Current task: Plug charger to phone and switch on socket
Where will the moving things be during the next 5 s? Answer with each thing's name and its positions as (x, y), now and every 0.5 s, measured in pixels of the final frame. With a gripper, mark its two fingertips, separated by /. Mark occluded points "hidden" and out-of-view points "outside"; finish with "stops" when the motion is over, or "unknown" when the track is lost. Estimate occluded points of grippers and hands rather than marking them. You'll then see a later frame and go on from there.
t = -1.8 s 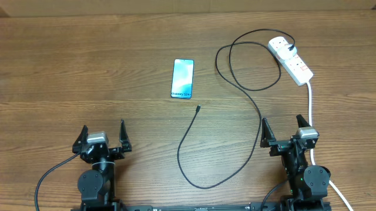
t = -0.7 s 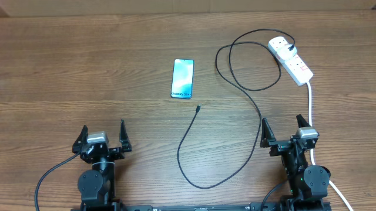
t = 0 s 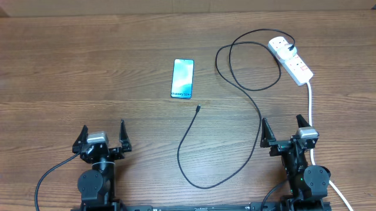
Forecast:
robot's left gripper: (88, 127)/(120, 122) (101, 123)/(131, 123) (97, 114)/(132, 127) (77, 111)/(117, 123) (112, 73)/(143, 83) (133, 68)/(169, 70) (144, 73)/(178, 74) (160, 75)/(191, 75) (166, 71)/(195, 71) (167, 78)/(194, 79) (170, 76)/(195, 77)

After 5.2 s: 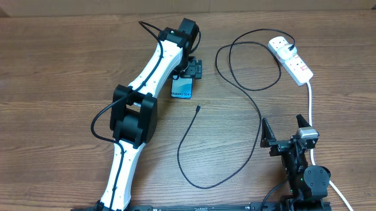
blue-screen smartphone: (183, 79) (183, 79) (183, 79) (183, 79) (183, 79) (183, 79) (182, 80) (175, 82) (163, 85) (160, 88) (159, 91)
robot's left gripper: (170, 76)/(195, 76) (169, 77)/(194, 77) (169, 79)/(194, 80) (169, 80)/(193, 81) (171, 81)/(192, 81) (169, 81)/(191, 81) (172, 81)/(190, 82) (166, 86)/(184, 85) (152, 89)/(169, 85) (152, 97)/(168, 93) (151, 97)/(170, 93)

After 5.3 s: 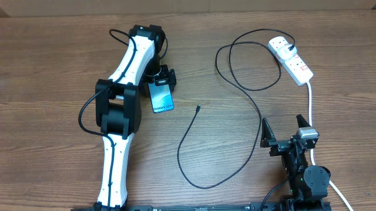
robot's left gripper: (147, 94)/(172, 90) (143, 92)/(168, 88) (146, 85)/(173, 81) (140, 87)/(169, 82) (144, 91)/(170, 83) (146, 93)/(171, 86) (143, 92)/(167, 84) (145, 91)/(170, 84) (146, 94)/(170, 87) stops

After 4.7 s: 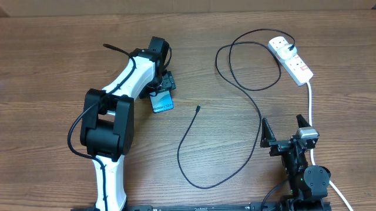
blue-screen smartphone: (159, 93) (159, 93) (157, 97) (168, 92) (178, 85) (183, 70) stops
robot's left gripper: (148, 94)/(168, 88) (150, 94)/(166, 89) (148, 98)/(165, 93) (158, 96)/(174, 89) (176, 90)/(186, 77) (181, 76)/(185, 59) stops
robot's right gripper: (266, 119)/(297, 115) (266, 119)/(297, 115) (266, 119)/(297, 115) (266, 119)/(297, 115) (266, 119)/(297, 115) (253, 132)/(278, 112) (247, 105)/(265, 86) (197, 98)/(224, 96) (179, 78)/(203, 82) (175, 75)/(198, 79) (175, 77)/(193, 80)

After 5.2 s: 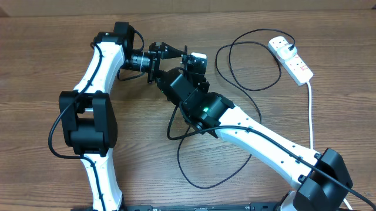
blue-screen smartphone: (184, 67) (184, 67) (184, 68) (183, 67) hidden hidden (195, 64) (193, 62) (192, 60) (190, 60) (186, 60)
robot's left gripper: (182, 75)/(185, 57) (182, 76)/(185, 58) (181, 76)/(185, 58) (181, 76)/(185, 58) (181, 74)/(186, 53) (182, 72)/(186, 51) (183, 67)/(185, 50) (183, 65)/(184, 51) (183, 59)/(184, 53) stops
robot's right gripper: (176, 77)/(192, 79) (180, 76)/(188, 77) (181, 77)/(186, 78) (184, 78)/(185, 78) (188, 77)/(188, 77) (203, 72)/(203, 72) (193, 70)/(193, 70) (190, 66)/(190, 66) (188, 67)/(188, 67) (186, 66)/(186, 67) (183, 66)/(183, 66)

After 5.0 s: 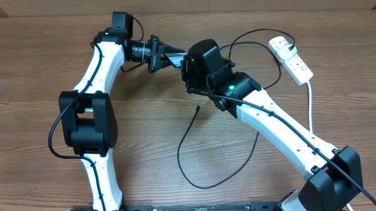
blue-screen smartphone: (186, 60) (186, 58) (184, 58) (195, 77) (178, 69) (161, 60) (151, 58) stops
robot's left gripper: (183, 59)/(184, 53) (183, 56)/(183, 56) (177, 53)/(177, 53) (202, 70)/(202, 70) (181, 60)/(181, 60) (161, 56)/(161, 56) (148, 56)/(148, 56) stops
robot's right gripper: (183, 66)/(183, 66) (183, 59)/(183, 72) (186, 52)/(204, 67) (218, 64)/(239, 72) (232, 65)/(257, 77) (204, 90)/(226, 96) (201, 109)/(214, 112) (196, 109)/(205, 112) (196, 111)/(204, 113) (195, 112)/(203, 115) (198, 113)/(199, 113)

